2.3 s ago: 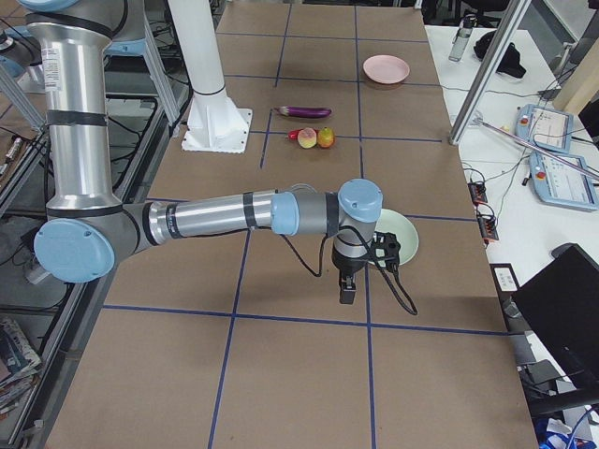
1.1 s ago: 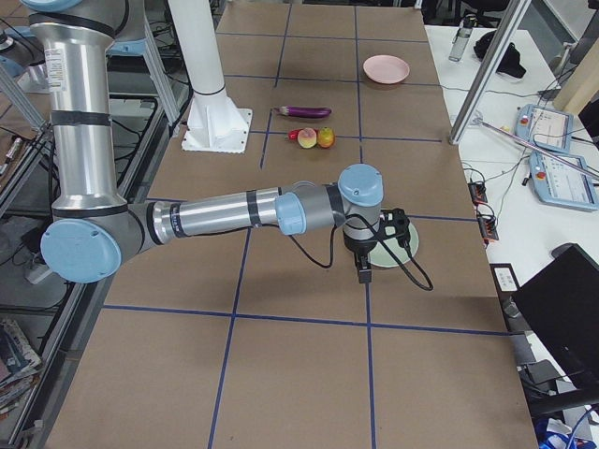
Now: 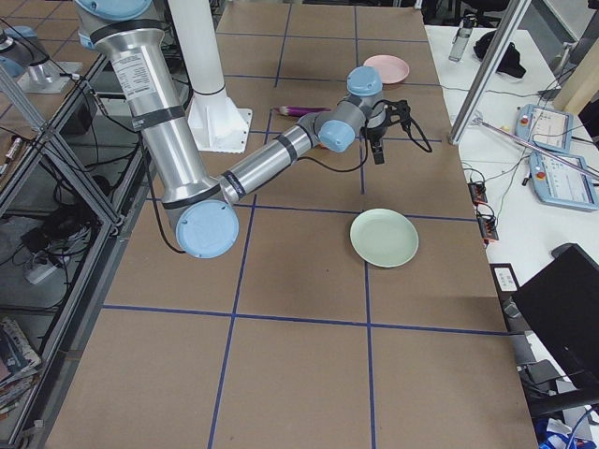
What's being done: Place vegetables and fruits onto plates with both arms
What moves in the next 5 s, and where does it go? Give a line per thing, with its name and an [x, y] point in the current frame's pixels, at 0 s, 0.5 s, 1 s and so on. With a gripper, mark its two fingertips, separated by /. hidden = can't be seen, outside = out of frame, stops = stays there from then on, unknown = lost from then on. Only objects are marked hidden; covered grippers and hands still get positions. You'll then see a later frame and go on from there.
yellow-orange pomegranate: hidden hidden [326, 138] [326, 138] [326, 138] [326, 138] [326, 138] [332, 138] [344, 138] [357, 146] [371, 190]
robot's right gripper: [376, 140]/[380, 164] [354, 116]/[355, 134] [344, 112]/[344, 127] [339, 121]/[339, 133] [334, 126]/[335, 138] [332, 128]/[332, 140] [330, 127]/[331, 139] [328, 130]/[328, 141] [333, 128]/[334, 137] [363, 135]/[366, 145] [380, 174]/[388, 188]

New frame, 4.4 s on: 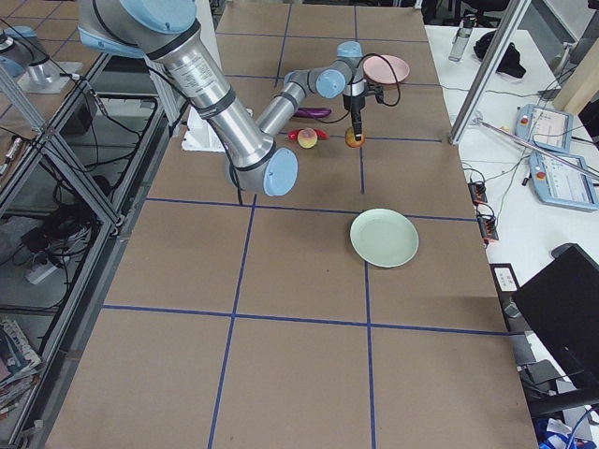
yellow-orange pomegranate: [355, 138] [368, 181] [376, 218] [370, 238] [367, 239] stops
robot's right gripper: [357, 131]/[359, 141] [380, 163]/[387, 177] [377, 210]/[387, 227] [371, 229]/[380, 245] [365, 227]/[375, 243] [372, 205]/[385, 225] [361, 143]/[367, 161] [325, 124]/[326, 139] [310, 125]/[311, 138] stops

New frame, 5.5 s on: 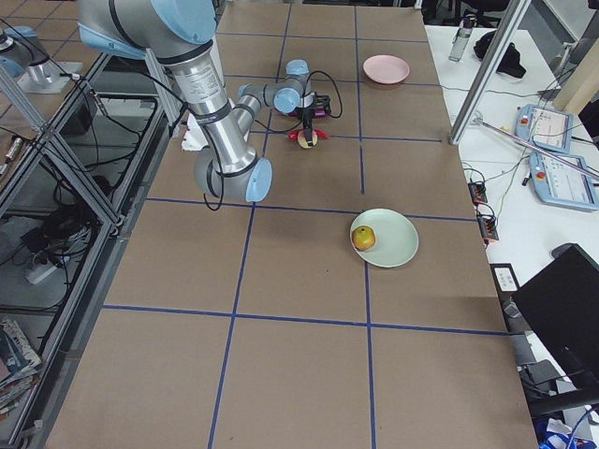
yellow-pink peach: [307, 138] [308, 134] [334, 142] [374, 161] [387, 194] [397, 222] stops
robot's left gripper: outside/[337, 2] outside/[337, 2] outside/[337, 2] outside/[337, 2] outside/[337, 2] outside/[337, 2] outside/[339, 1] outside outside/[349, 6] [357, 23]/[354, 30] [336, 66]/[334, 72]
robot's right gripper: [310, 133]/[311, 146] [309, 133]/[309, 144] [332, 132]/[333, 143] [382, 161]/[387, 175] [396, 207]/[405, 222] [396, 204]/[407, 223] [408, 190]/[420, 210] [390, 244]/[403, 272] [337, 301]/[341, 335] [340, 289]/[341, 323] [343, 282]/[345, 315]

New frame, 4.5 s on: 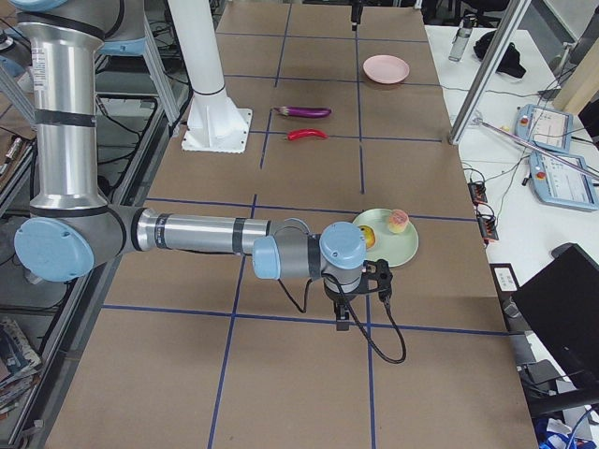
purple eggplant: [305, 112] [305, 112] [305, 112] [309, 110] [333, 94] [357, 78] [369, 73] [379, 69] [387, 66] stops
robot's left gripper: [356, 27]/[353, 33] [334, 69]/[331, 76] [304, 102]/[301, 113] [299, 110]/[297, 119] [306, 109]/[305, 114] [347, 83]/[348, 87] [374, 64]/[374, 68] [380, 61]/[380, 71] [376, 63]/[378, 73] [350, 85]/[353, 94] [320, 105]/[322, 118]
robot's right gripper: [340, 288]/[342, 322] [344, 281]/[345, 314] stops

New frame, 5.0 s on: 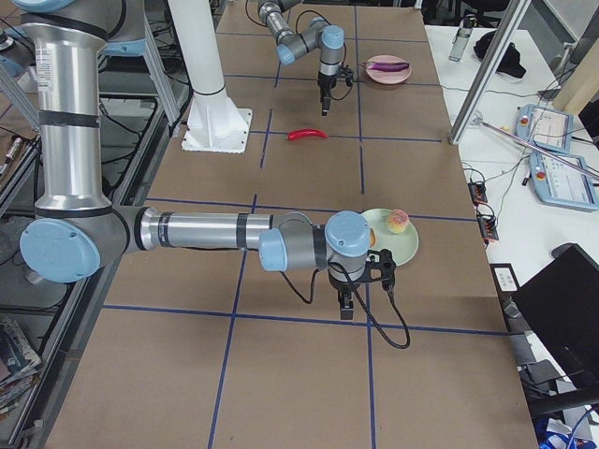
red chili pepper: [306, 135] [306, 135] [306, 135] [317, 128] [345, 103] [378, 74] [385, 73] stops
robot's left gripper: [322, 105]/[323, 117] [305, 120]/[306, 134] [301, 130]/[302, 139] [307, 131]/[307, 134] [344, 105]/[345, 108] [375, 69]/[376, 72] [385, 63]/[386, 68] [386, 53]/[386, 65] [380, 24]/[376, 33] outside outside

